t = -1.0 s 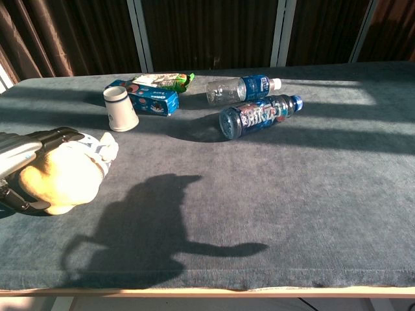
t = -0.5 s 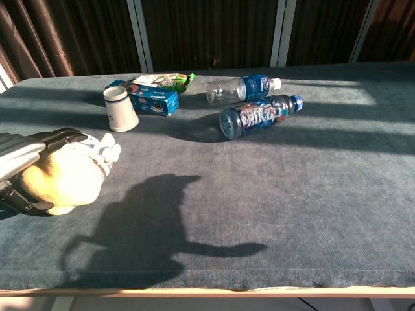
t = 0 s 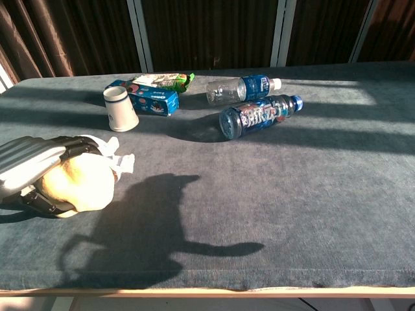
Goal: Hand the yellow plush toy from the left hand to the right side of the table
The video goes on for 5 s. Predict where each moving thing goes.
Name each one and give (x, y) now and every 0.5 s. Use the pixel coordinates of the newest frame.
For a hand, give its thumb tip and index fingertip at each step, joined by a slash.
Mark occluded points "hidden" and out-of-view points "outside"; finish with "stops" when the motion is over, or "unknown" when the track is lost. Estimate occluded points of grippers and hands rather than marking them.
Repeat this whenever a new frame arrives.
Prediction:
yellow plush toy: (82, 176) (113, 166) (166, 144) (237, 155) (213, 160) (192, 170) (197, 169) (186, 169) stops
left robot hand: (73, 207)/(101, 154) (106, 187)/(129, 139) (160, 167)/(184, 113) (233, 179)/(252, 123) (206, 183)/(229, 133) (184, 193)/(211, 148) (182, 196)/(222, 133) (128, 176)/(169, 107) (21, 183)/(51, 110) (0, 182)/(16, 109) (0, 179)/(10, 106)
right robot hand: outside outside outside outside outside outside outside outside outside (301, 205)/(244, 111) (246, 208)/(199, 128)

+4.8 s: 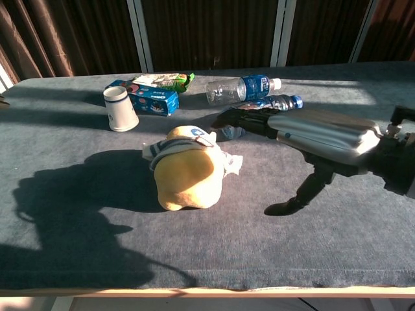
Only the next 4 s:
yellow plush toy: (189, 168) (189, 168) (177, 171) (182, 157) (231, 122) (361, 110) (376, 143) (375, 157) (399, 168)
left robot hand: (0, 179)/(10, 106) outside outside outside (0, 184)/(3, 111) (0, 191)/(11, 119) (0, 196)/(16, 124) stops
right robot hand: (265, 211)/(212, 126) (218, 203)/(180, 132) (185, 198)/(162, 142) (186, 181)/(170, 130) (238, 147)/(218, 86) (367, 136)/(344, 74) (386, 164)/(362, 111) (397, 172)/(367, 91) outside

